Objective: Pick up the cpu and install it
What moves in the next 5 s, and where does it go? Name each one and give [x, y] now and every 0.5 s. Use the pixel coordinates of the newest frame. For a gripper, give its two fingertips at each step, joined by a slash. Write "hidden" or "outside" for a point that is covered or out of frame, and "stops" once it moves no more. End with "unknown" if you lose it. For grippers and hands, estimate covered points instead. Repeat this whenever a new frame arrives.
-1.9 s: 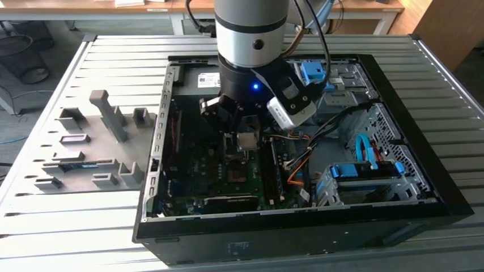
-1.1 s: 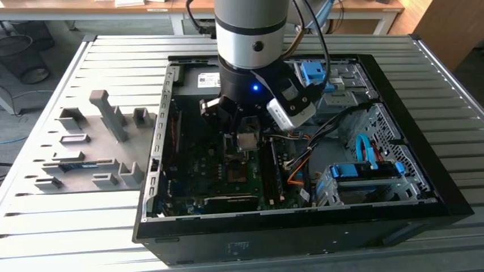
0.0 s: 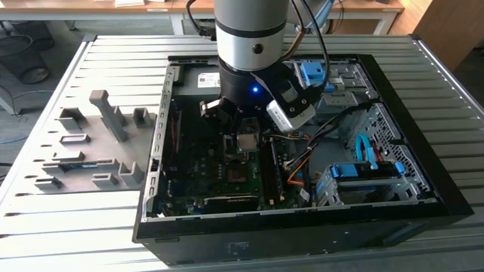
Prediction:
square silver CPU: [247, 142] [247, 143] [246, 146] [246, 148] [245, 151] [245, 153] [244, 155] stops
gripper: [258, 141]/[237, 144] [258, 142]/[237, 145] [258, 144]/[237, 147] [257, 147]/[237, 150] [257, 150]/[236, 152] [256, 152]/[236, 154] [256, 154]/[236, 155] [256, 155]/[236, 157] stops

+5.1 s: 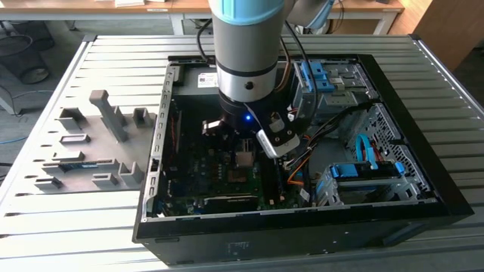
square silver CPU: [244, 159] [244, 159] [244, 160] [244, 161] [244, 161] [244, 162] [244, 164] [242, 165] [241, 166] stops
gripper: [256, 158]/[236, 160] [256, 159]/[236, 160] [255, 160]/[236, 161] [255, 160]/[236, 162] [255, 161]/[236, 162] [255, 162]/[236, 163] [255, 163]/[236, 164] [255, 164]/[236, 165] [254, 164]/[235, 165] [251, 165]/[232, 167] [250, 168]/[232, 169]

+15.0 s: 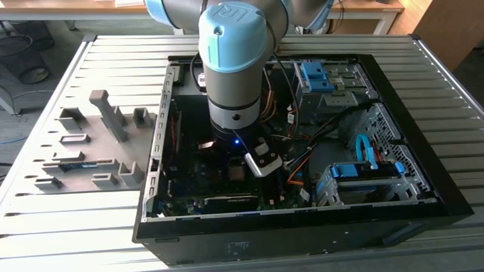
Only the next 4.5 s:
gripper: [247, 173]/[229, 174] [250, 172]/[226, 174] [250, 171]/[226, 173] [250, 167]/[226, 169] [250, 163]/[226, 166] [247, 164]/[229, 166] [247, 165]/[237, 165] [249, 164]/[249, 164] [253, 163]/[253, 163] [254, 159]/[254, 159]

